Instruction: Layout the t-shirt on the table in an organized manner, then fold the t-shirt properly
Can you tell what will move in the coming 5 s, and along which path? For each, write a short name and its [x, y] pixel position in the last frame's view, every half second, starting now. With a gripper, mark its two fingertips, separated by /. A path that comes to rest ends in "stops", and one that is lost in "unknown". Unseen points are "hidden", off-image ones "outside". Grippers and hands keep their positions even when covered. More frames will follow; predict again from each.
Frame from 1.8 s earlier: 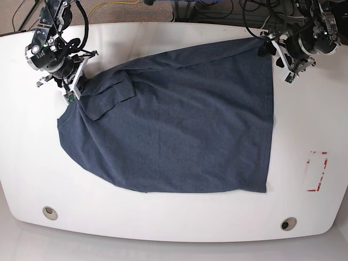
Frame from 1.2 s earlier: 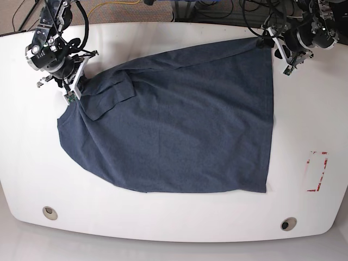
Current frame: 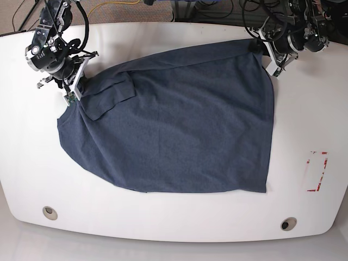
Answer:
dark blue t-shirt: [178, 122] [183, 119] [185, 120] [188, 121] [190, 122] [190, 124] [188, 125] [185, 125] [183, 124] stops
robot's left gripper: [252, 52]/[251, 52] [269, 54]/[268, 54] [282, 66]/[281, 65] [303, 84]/[303, 83] [311, 91]/[310, 91] [316, 105]/[315, 105] [308, 110]/[307, 110] [308, 116]/[304, 116] [300, 124]/[297, 123] [297, 127]/[294, 126] [292, 126]/[289, 125]
robot's right gripper: [81, 85]/[80, 85] [81, 85]/[80, 85] [83, 77]/[82, 77] [87, 70]/[86, 71] [95, 66]/[94, 67] [96, 67]/[95, 67] [96, 66]/[95, 67] [94, 65]/[93, 66] [94, 65]/[93, 66] [94, 65]/[93, 66] [86, 72]/[85, 72]

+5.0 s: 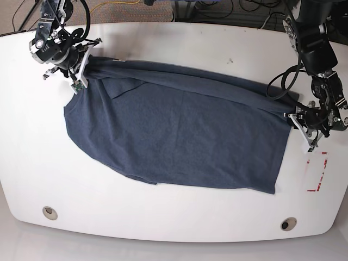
dark blue t-shirt: [181, 124] [177, 125] [177, 125] [176, 124] [175, 124] [175, 124] [174, 124] [174, 124] [173, 125] [174, 124] [176, 120]
robot's left gripper: [292, 126]/[289, 125] [293, 127]/[290, 126] [295, 127]/[287, 126] [302, 135]/[286, 131] [291, 126]/[274, 116] [279, 115]/[263, 105] [278, 116]/[262, 105] [272, 113]/[257, 102] [262, 109]/[247, 99] [263, 109]/[248, 100] [259, 96]/[249, 89]
robot's right gripper: [86, 72]/[85, 72] [81, 74]/[80, 75] [83, 73]/[77, 76] [81, 71]/[62, 80] [77, 75]/[58, 80] [83, 68]/[64, 75] [61, 76]/[41, 81] [67, 74]/[48, 78] [78, 73]/[59, 76] [80, 79]/[64, 81] [87, 78]/[72, 79]

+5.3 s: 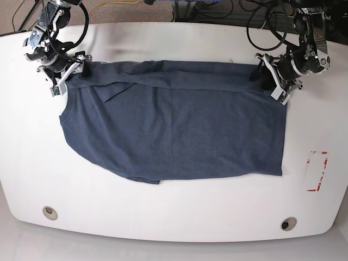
dark blue t-shirt: [177, 117] [179, 103] [188, 91] [190, 89] stops
robot's left gripper: [264, 86]/[253, 80] [270, 69]/[260, 63] [278, 58]/[268, 50] [295, 68]/[277, 56] [310, 107]/[291, 95] [326, 157]/[305, 150] [313, 154]/[294, 151] [313, 142]/[297, 142] [304, 145]/[287, 144] [288, 148]/[278, 147] [285, 145]/[284, 145]
robot's right gripper: [85, 75]/[70, 77] [82, 61]/[67, 65] [89, 50]/[74, 56] [84, 63]/[68, 70] [73, 90]/[56, 97] [79, 135]/[63, 140] [88, 141]/[73, 146] [86, 137]/[70, 142] [81, 128]/[66, 132] [80, 136]/[64, 140] [96, 155]/[81, 158]

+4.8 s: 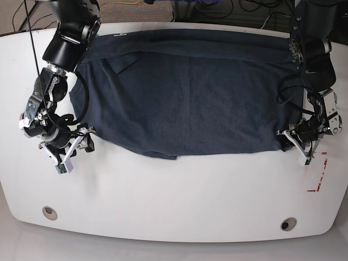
robot's left gripper: [285, 146]/[284, 146] [288, 140]/[287, 140] [287, 140]/[286, 140] [287, 139]/[287, 139] [287, 139]/[287, 139] [296, 143]/[295, 143] [296, 139]/[295, 138] [296, 134]/[295, 134] [296, 134]/[295, 134] [295, 131]/[295, 130] [295, 130]/[294, 130]
robot's right gripper: [90, 150]/[74, 154] [105, 158]/[92, 159] [121, 147]/[108, 148] [133, 146]/[125, 147] [127, 149]/[126, 149] [111, 159]/[110, 160] [110, 145]/[102, 147] [118, 149]/[91, 159] [134, 163]/[112, 166] [142, 158]/[123, 159] [151, 155]/[143, 156]

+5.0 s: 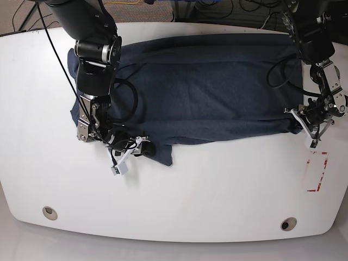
dark blue t-shirt: [189, 90] [186, 94] [187, 94] [188, 95] [188, 94] [186, 88] [183, 77] [177, 72] [176, 70] [188, 67] [188, 67]
robot's left gripper: [295, 130]/[294, 130] [295, 130]/[294, 130] [293, 132]/[293, 132] [294, 135]/[294, 135] [299, 147]/[298, 147] [301, 139]/[300, 138] [297, 116]/[296, 115] [292, 95]/[291, 95] [294, 89]/[293, 88] [301, 79]/[300, 78] [308, 83]/[293, 75]
robot's right gripper: [151, 155]/[143, 156] [140, 163]/[140, 163] [130, 170]/[130, 170] [134, 172]/[133, 172] [129, 152]/[128, 153] [126, 129]/[125, 130] [119, 105]/[118, 105] [101, 98]/[100, 98] [100, 91]/[98, 92] [91, 82]/[80, 87] [85, 101]/[73, 105]

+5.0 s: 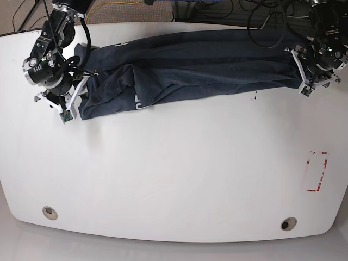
dark blue t-shirt: [188, 67] [189, 67] [188, 68] [181, 75] [172, 87] [170, 89] [173, 88] [176, 88] [179, 88] [175, 88] [176, 87]
robot's left gripper: [308, 83]/[293, 75] [318, 91]/[303, 84] [313, 74]/[298, 68] [299, 84]/[285, 78] [288, 105]/[274, 100] [289, 107]/[275, 101] [292, 106]/[278, 101] [298, 102]/[284, 97] [298, 102]/[284, 97] [299, 101]/[285, 96] [306, 99]/[292, 94]
robot's right gripper: [85, 101]/[73, 105] [103, 109]/[91, 112] [111, 101]/[101, 103] [99, 103]/[89, 105] [83, 105]/[73, 106] [78, 107]/[68, 108] [78, 107]/[68, 108] [90, 116]/[79, 117] [112, 110]/[102, 111] [93, 111]/[84, 112] [91, 112]/[82, 112]

